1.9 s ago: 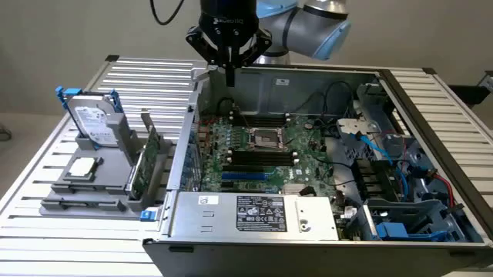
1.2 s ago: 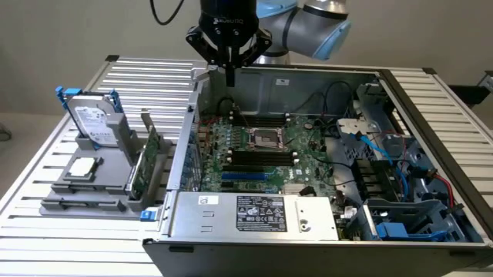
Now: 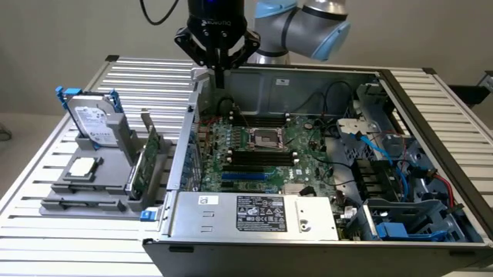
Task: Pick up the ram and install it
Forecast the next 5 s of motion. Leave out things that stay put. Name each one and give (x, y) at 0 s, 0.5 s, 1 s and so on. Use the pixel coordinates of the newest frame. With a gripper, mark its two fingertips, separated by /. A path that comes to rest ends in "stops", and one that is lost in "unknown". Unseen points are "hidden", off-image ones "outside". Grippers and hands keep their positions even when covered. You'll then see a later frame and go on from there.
gripper: (221, 84)/(221, 84) (209, 86)/(208, 86) (202, 89)/(202, 89) (196, 91)/(195, 91) (184, 93)/(183, 93) (170, 95)/(169, 95) (156, 97)/(155, 97) (141, 99)/(140, 99) (126, 101)/(126, 101) (111, 104)/(110, 104) (103, 109)/(103, 108)

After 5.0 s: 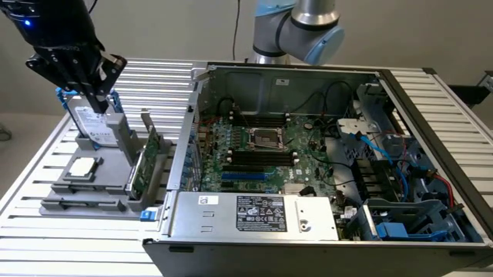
gripper: (103, 109)/(103, 108) (98, 116)/(97, 116) (89, 121)/(89, 121) (79, 126)/(78, 126) (68, 131)/(68, 131) (56, 134)/(56, 134) stops

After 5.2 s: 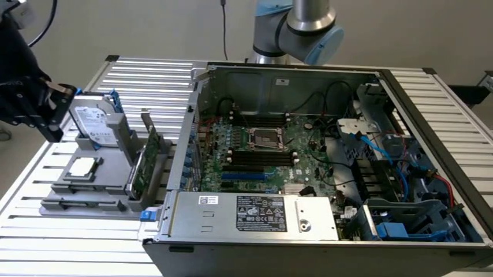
gripper: (57, 138)/(57, 138) (58, 139)/(57, 139) (58, 141)/(58, 141) (59, 143)/(59, 144) (60, 145)/(59, 145) (60, 146)/(60, 146) (60, 148)/(60, 148) (61, 149)/(61, 149) (62, 150)/(61, 150) stops

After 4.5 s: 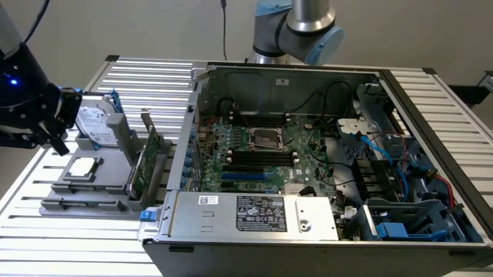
gripper: (62, 151)/(62, 152) (62, 153)/(62, 153) (63, 154)/(63, 154) (63, 155)/(63, 156) (64, 157)/(64, 157) (65, 158)/(64, 158) (65, 159)/(65, 159) (66, 158)/(65, 161) (70, 156)/(62, 168) (72, 160)/(64, 173) (73, 165)/(65, 178)

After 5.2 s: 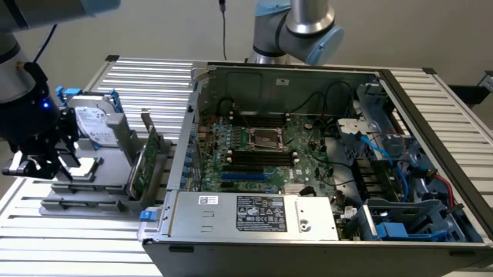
gripper: (73, 167)/(66, 180) (74, 173)/(67, 186) (75, 177)/(68, 191) (77, 181)/(70, 194) (78, 185)/(72, 199) (79, 190)/(73, 203) (81, 194)/(75, 207) (83, 196)/(78, 210) (86, 199)/(81, 212) stops

